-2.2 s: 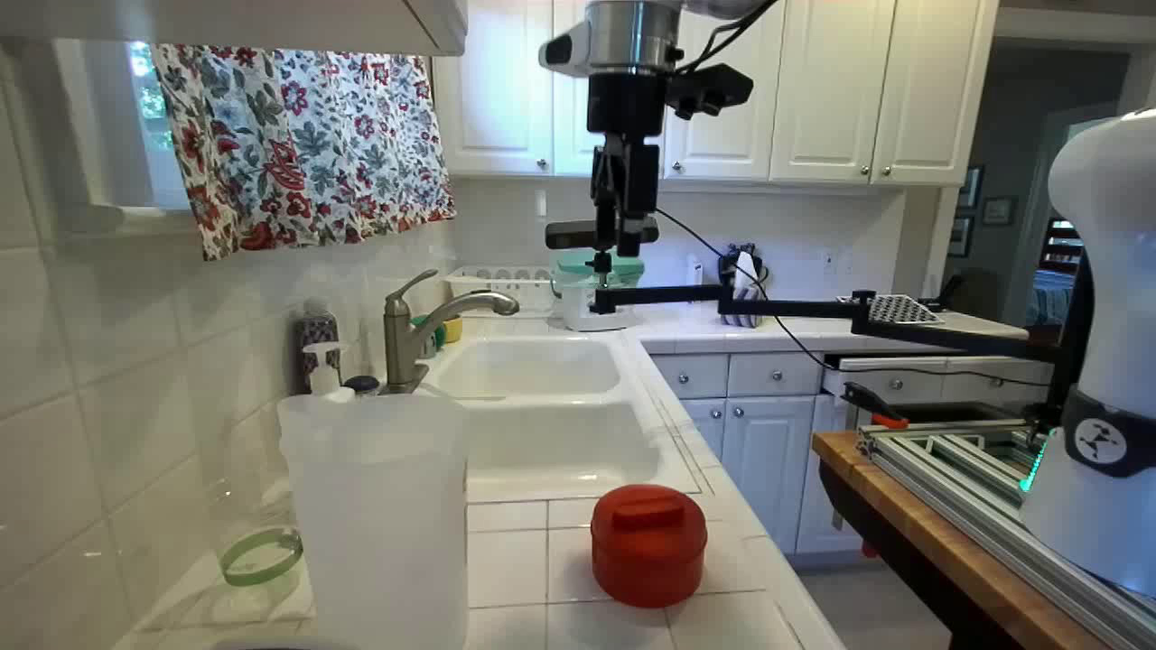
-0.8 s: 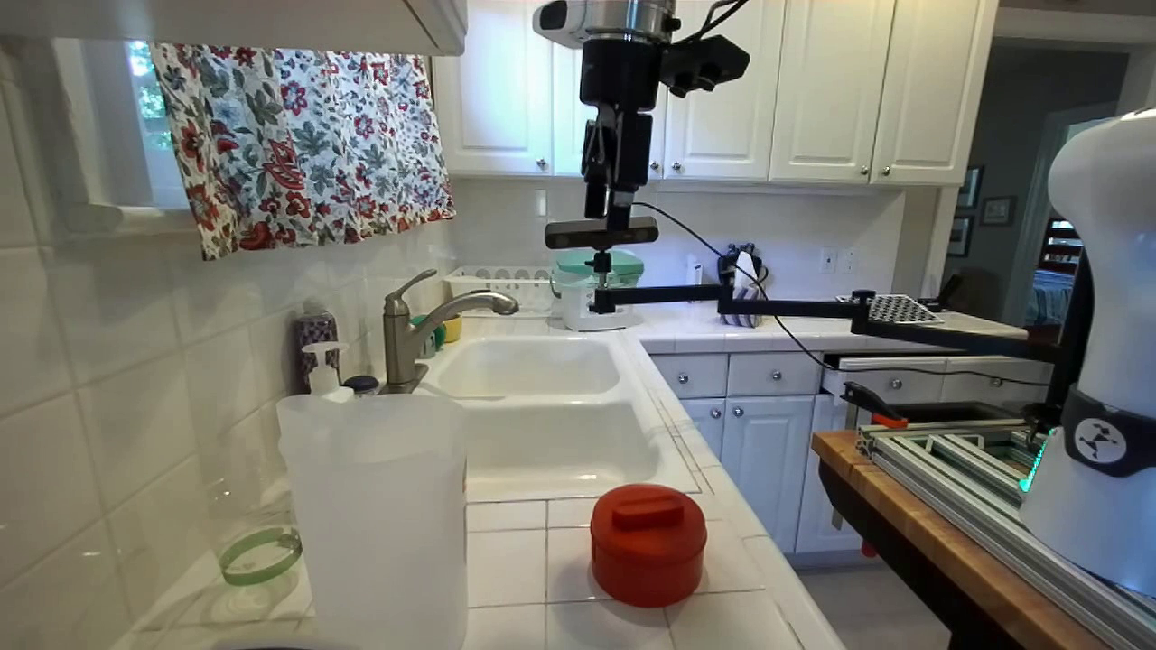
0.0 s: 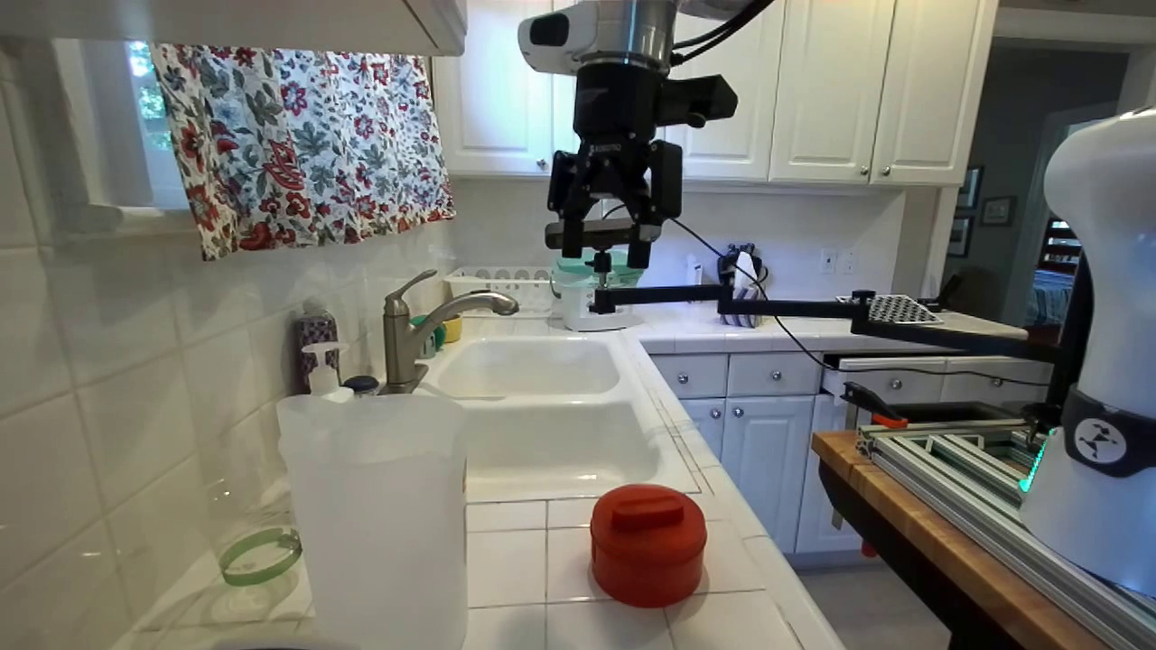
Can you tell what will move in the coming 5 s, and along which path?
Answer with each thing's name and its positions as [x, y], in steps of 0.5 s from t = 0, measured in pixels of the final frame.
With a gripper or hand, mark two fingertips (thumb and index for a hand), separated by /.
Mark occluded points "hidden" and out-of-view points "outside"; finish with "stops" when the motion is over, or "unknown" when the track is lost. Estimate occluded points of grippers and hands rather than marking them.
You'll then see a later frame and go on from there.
gripper: [574, 258]/[634, 269] [579, 299]/[659, 306] [573, 313]/[657, 319] [573, 313]/[657, 319] [577, 323]/[662, 329] [556, 376]/[657, 383] [539, 432]/[647, 436] [528, 476]/[646, 475] [531, 530]/[657, 522] [534, 566]/[663, 549] [558, 571]/[679, 552]

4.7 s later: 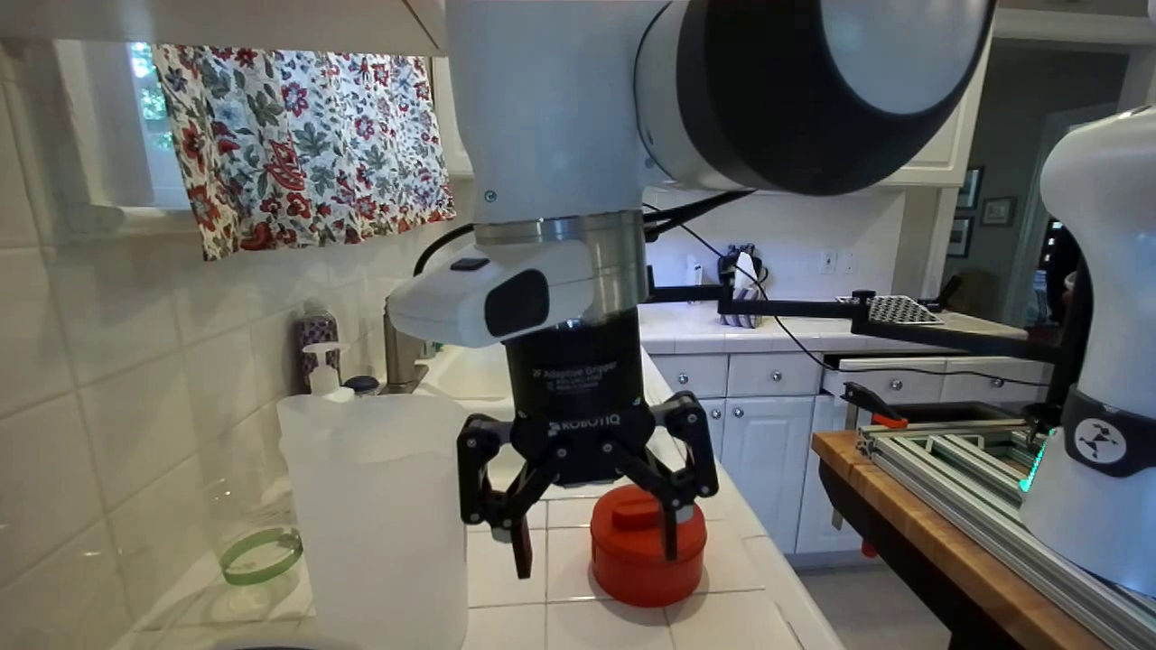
gripper: [532, 565]/[662, 549] [570, 584]/[688, 562] [573, 611]/[689, 582] [539, 629]/[661, 609] [549, 638]/[669, 617] outside outside outside outside outside outside

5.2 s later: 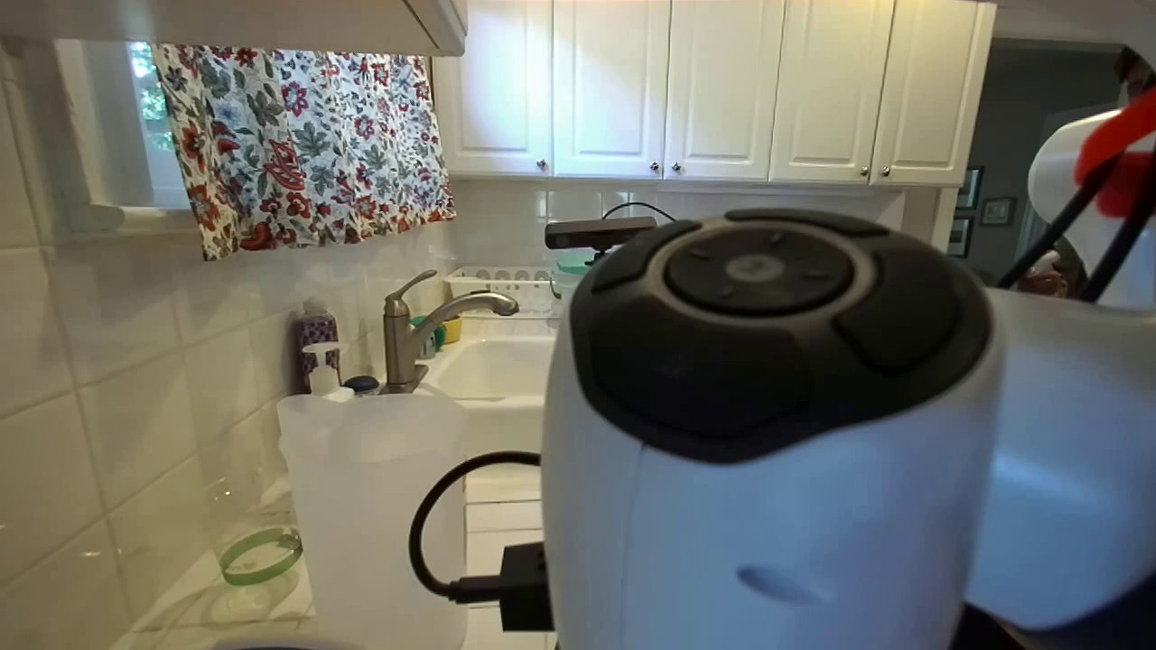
human hand: [1044, 267]/[1024, 280] [1000, 264]/[980, 270] [979, 265]/[963, 269] [961, 267]/[939, 274] [963, 264]/[941, 269] [970, 264]/[948, 267] [975, 262]/[953, 264] outside outside outside outside

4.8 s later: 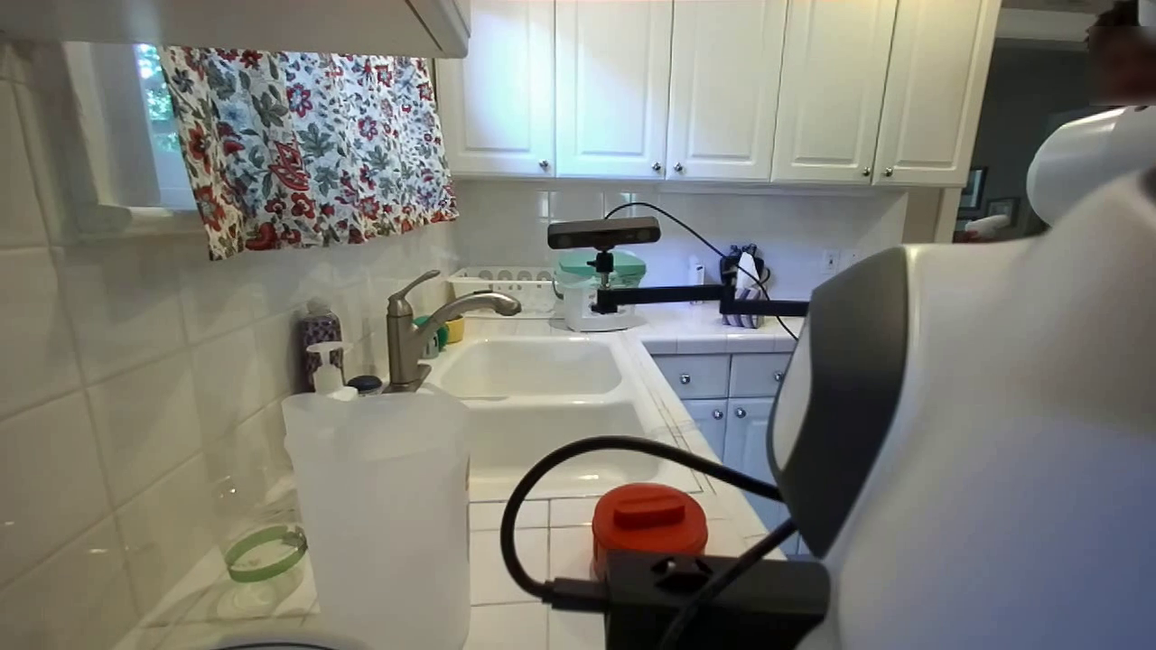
white plastic clothes hanger: hidden hidden [738, 632] [744, 613] [746, 607] [745, 598] [735, 593] [723, 580] [709, 551] [687, 509] [686, 497]
gripper: outside outside outside outside outside [712, 641]/[726, 646] [711, 572]/[725, 577] [699, 517]/[712, 523] [695, 455]/[708, 462] [670, 394]/[682, 402] [673, 383]/[685, 391]

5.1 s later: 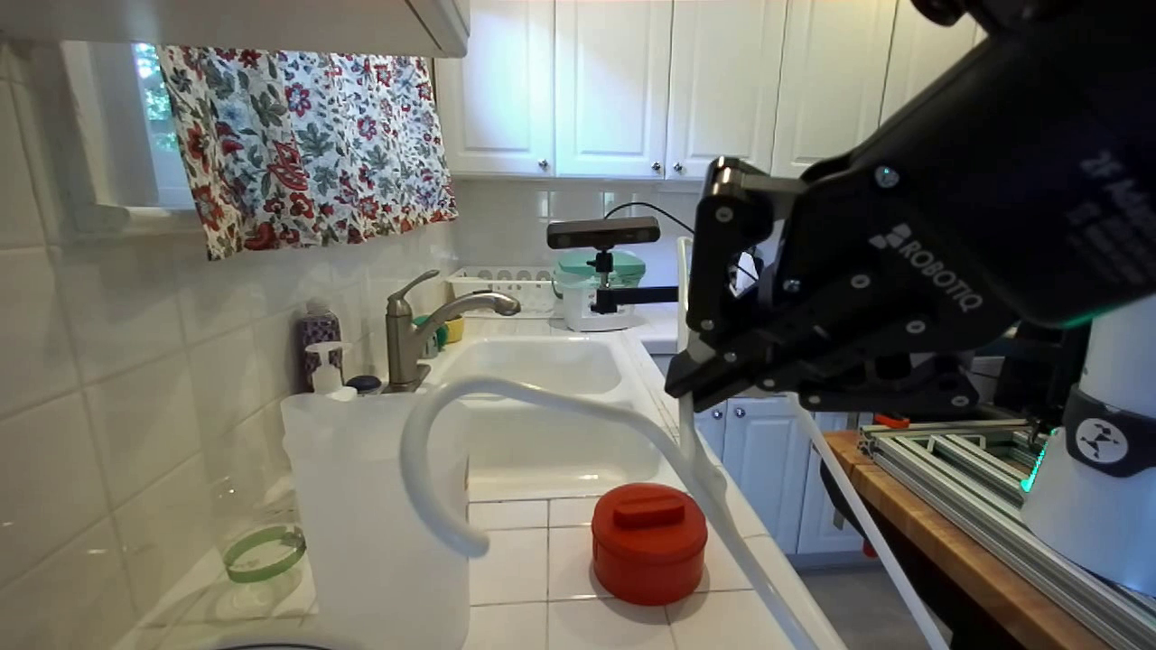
white plastic clothes hanger: [686, 497] [663, 491] [635, 447] [607, 400] [633, 376] [664, 354] [687, 334] [667, 330] [647, 326] [586, 319] [559, 321]
gripper: [673, 383]/[685, 392] [660, 382]/[672, 390] [632, 342]/[643, 352] [625, 292]/[633, 306] [624, 254]/[631, 270] [650, 182]/[655, 202] [700, 87]/[703, 112] outside outside outside outside

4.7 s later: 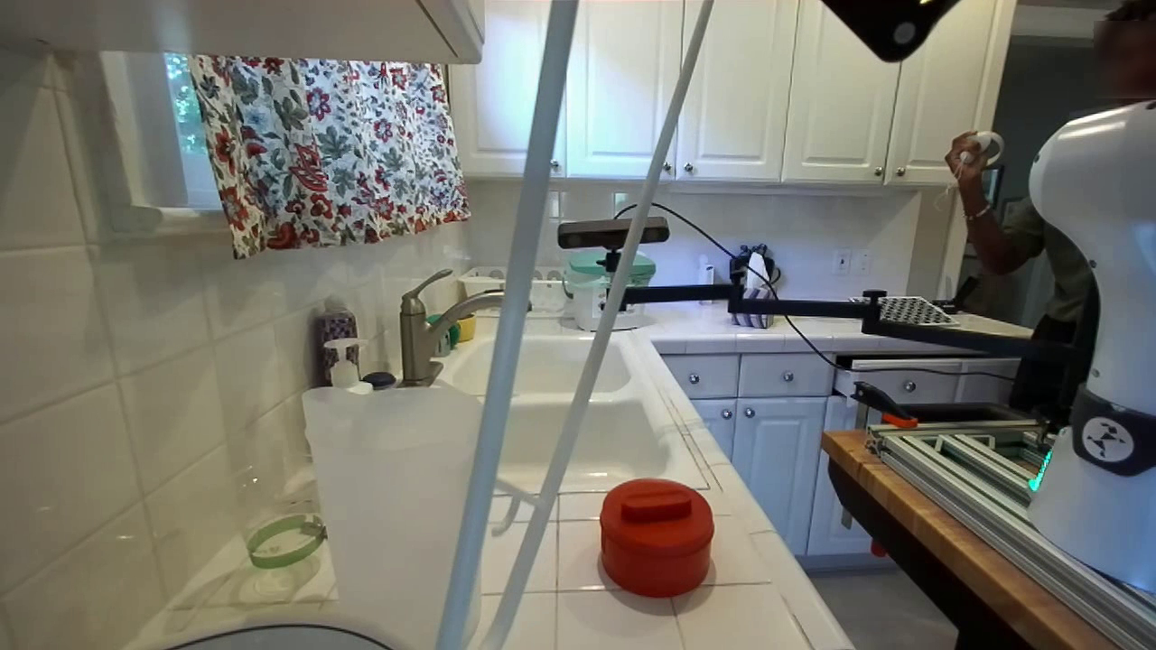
white plastic clothes hanger: [551, 316] [565, 326] [580, 336] [598, 339] [608, 342] [609, 340] [606, 336] [605, 334] [603, 331] stops

